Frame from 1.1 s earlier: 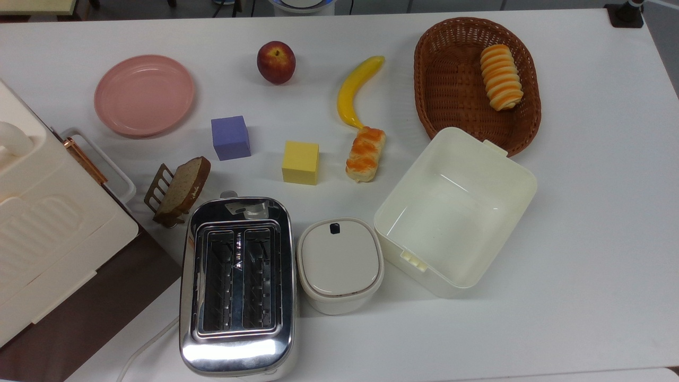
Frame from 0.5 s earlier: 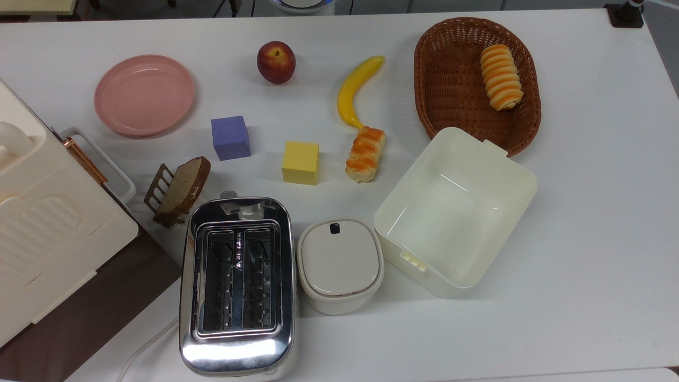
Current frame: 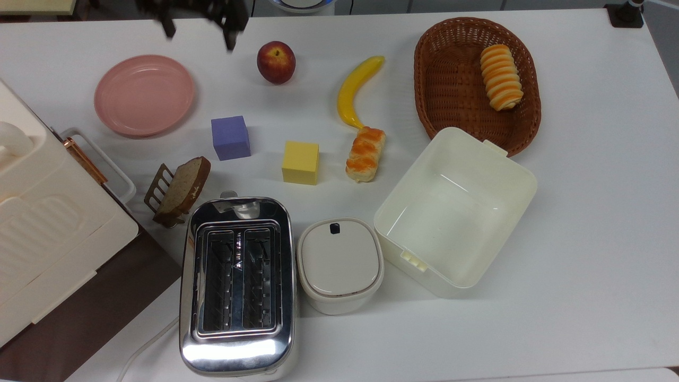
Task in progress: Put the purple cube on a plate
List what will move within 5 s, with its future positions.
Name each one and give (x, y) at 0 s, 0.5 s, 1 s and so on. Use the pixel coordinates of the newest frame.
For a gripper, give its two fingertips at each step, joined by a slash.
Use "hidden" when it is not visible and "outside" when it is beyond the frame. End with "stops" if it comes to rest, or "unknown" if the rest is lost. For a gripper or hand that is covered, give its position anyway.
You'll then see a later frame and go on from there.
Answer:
purple cube: (230, 138) (230, 138) (230, 138) (230, 138) (230, 138) (230, 138) (229, 138) (219, 139) (189, 96) (152, 56) (136, 64)
black robot gripper: (171, 38)/(230, 51) (179, 85)/(234, 92) (177, 81)/(231, 89) (185, 96)/(238, 105) (189, 109)/(241, 117) (199, 122)/(249, 126) (198, 131)/(246, 134) (202, 132)/(236, 135) (171, 85)/(207, 93) (132, 43)/(169, 56) (117, 53)/(151, 65)

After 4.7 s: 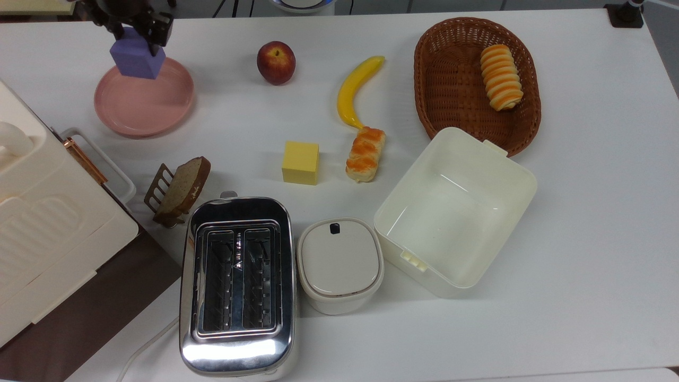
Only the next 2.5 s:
purple cube: (138, 53) (134, 75) (130, 84) (132, 90) stops
black robot gripper: (119, 40)/(154, 54) (116, 65)/(148, 76) (112, 75)/(143, 87) (110, 79)/(155, 91) (111, 80)/(162, 94) (140, 39)/(198, 56)

